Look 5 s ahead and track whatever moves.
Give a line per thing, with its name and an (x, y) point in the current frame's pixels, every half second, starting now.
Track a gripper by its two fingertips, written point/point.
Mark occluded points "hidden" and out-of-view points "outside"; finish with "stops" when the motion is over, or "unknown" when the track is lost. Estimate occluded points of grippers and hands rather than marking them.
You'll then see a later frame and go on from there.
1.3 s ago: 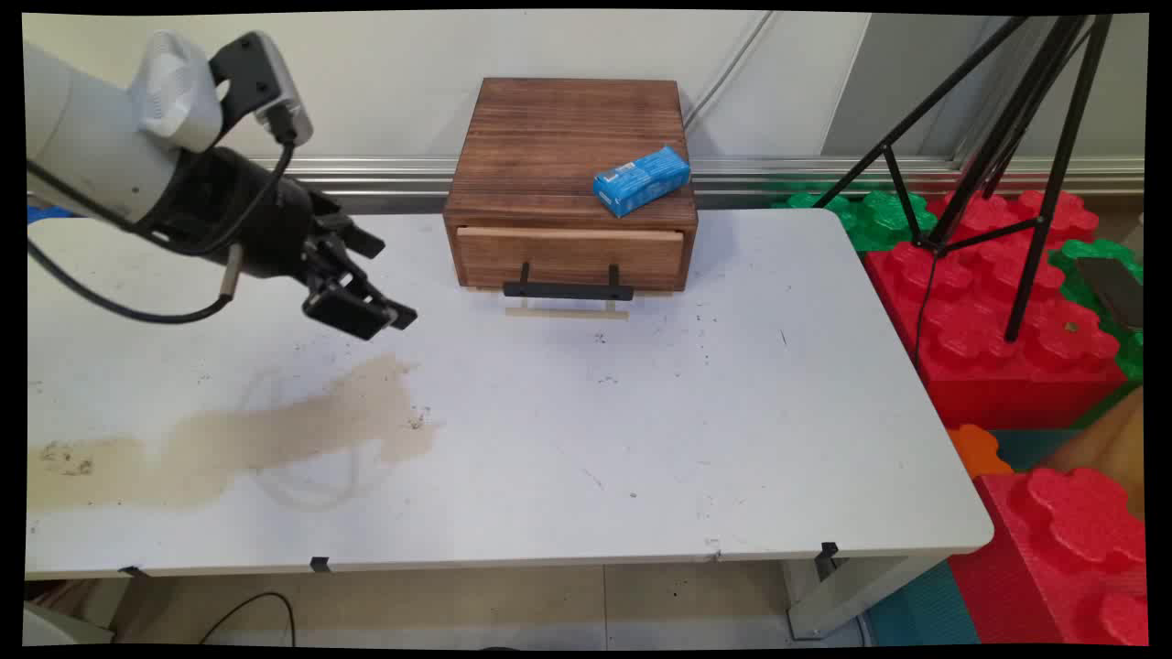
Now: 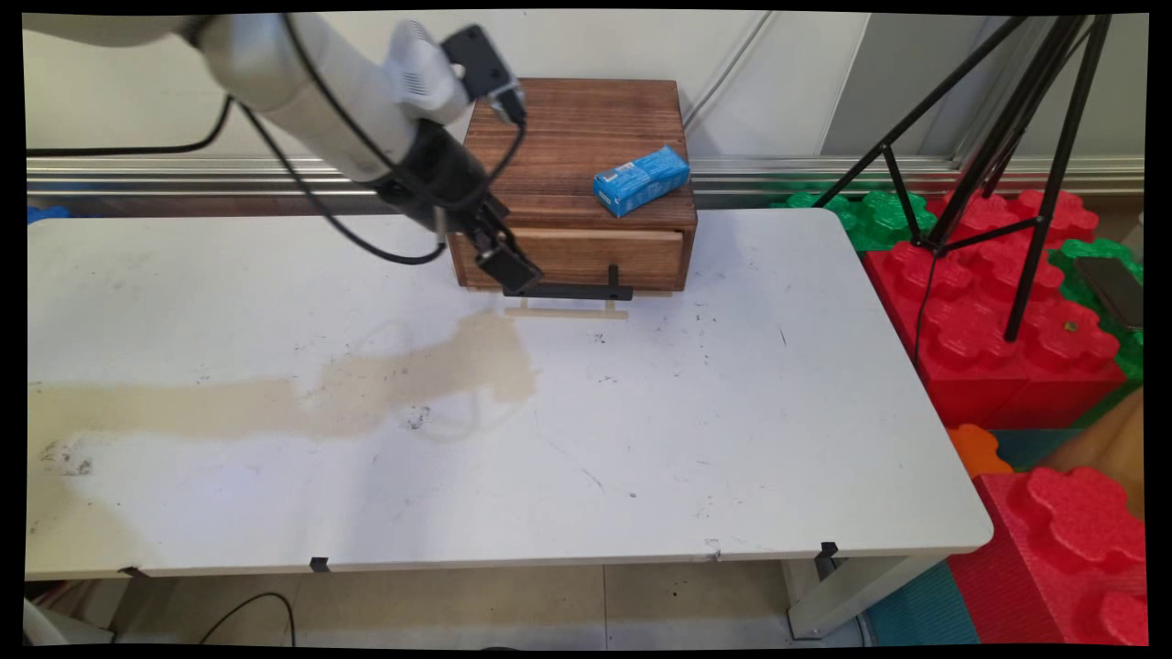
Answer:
wooden drawer with black handle: (573, 194) (573, 194) (573, 194) (573, 194) (573, 194) (573, 201) (571, 220) (570, 245) (569, 272) (568, 302) (568, 322)
black robot gripper: (537, 280)/(509, 218) (557, 292)/(533, 232) (570, 304)/(550, 245) (577, 322)/(556, 266) (582, 337)/(560, 282) (582, 349)/(560, 293) (584, 373)/(562, 315) (578, 409)/(560, 347) (571, 449)/(556, 383) (561, 496)/(549, 424) (551, 528)/(540, 452)

